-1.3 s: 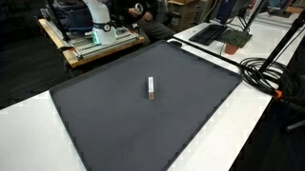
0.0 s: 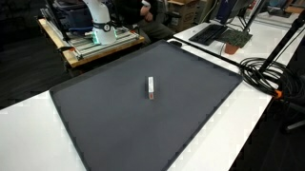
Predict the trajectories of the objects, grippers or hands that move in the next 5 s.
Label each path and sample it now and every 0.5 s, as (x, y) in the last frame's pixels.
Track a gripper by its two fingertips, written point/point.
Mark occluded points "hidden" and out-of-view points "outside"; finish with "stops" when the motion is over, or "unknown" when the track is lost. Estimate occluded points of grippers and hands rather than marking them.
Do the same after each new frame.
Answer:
gripper: outside (135, 1)/outside (137, 3)/(145, 1) (142, 14)/(144, 11) (151, 25)/(145, 23) (151, 28)/(144, 26) (153, 45)/(141, 41) (156, 51)/(142, 46) (161, 58)/(145, 57) (158, 63)/(142, 62) (160, 67)/(144, 67)

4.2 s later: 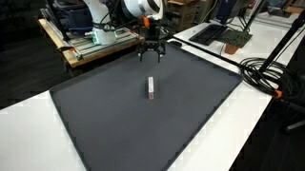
small white and red box: (151, 88) (151, 88) (151, 88) (151, 88) (151, 88) (151, 88) (152, 88) (154, 84) (155, 81) stops
gripper: (159, 62)/(142, 61) (160, 64)/(143, 63) (160, 70)/(143, 70) (160, 77)/(144, 78) (159, 82)/(147, 82) (157, 84)/(147, 84) (154, 85)/(150, 85) (156, 82)/(152, 82) (157, 78)/(152, 78) stops

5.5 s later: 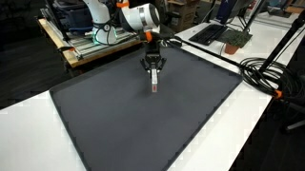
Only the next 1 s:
small white and red box: (154, 81) (154, 83) (152, 86)
gripper: (157, 78)/(152, 78) (156, 80)/(151, 81) (155, 83)/(149, 83)

